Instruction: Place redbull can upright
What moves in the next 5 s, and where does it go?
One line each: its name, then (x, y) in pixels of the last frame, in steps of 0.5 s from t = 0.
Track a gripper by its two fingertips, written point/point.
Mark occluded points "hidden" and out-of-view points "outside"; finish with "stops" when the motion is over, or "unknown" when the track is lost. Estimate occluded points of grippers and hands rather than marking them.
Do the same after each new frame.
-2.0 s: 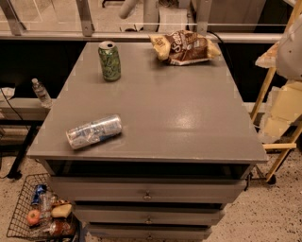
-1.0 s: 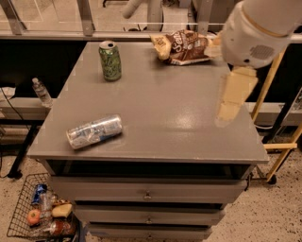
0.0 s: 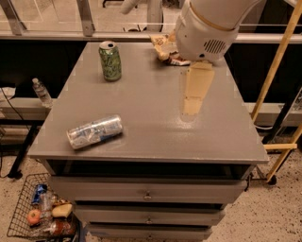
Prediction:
silver and blue Red Bull can: (94, 132) (94, 132) (94, 132) (94, 132) (94, 132) (94, 132) (94, 131) (95, 126) (96, 118) (95, 108) (95, 98)
robot gripper with yellow fingers: (188, 119)/(164, 48) (152, 127)/(124, 60) (107, 137)/(81, 73) (87, 142)/(66, 83) (78, 146)/(60, 90) (80, 150)/(65, 95) (81, 147)/(72, 112) (82, 143)/(76, 116) (82, 134)/(78, 111) (81, 121)/(78, 99) (84, 107)/(77, 84)

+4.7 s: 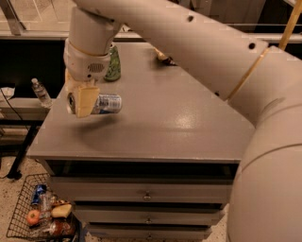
silver and blue Red Bull can: (94, 104) (96, 96) (94, 94) (95, 95) (101, 96) (106, 97) (111, 99) (114, 100) stops
robot gripper with yellow fingers: (81, 116)/(78, 94) (85, 103)/(76, 79) (84, 99)/(73, 75) (82, 99)/(74, 75) (84, 97)/(84, 73) (90, 95)/(94, 72) (96, 95)/(102, 74) (100, 96)/(108, 75) (101, 96)/(109, 76) (101, 96)/(109, 77) (99, 100)/(108, 77)

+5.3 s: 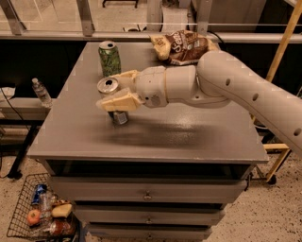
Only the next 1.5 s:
robot gripper with yellow fingers: (98, 104)/(108, 78) (108, 109)/(120, 72) (119, 114)/(133, 67) (126, 117)/(141, 63)

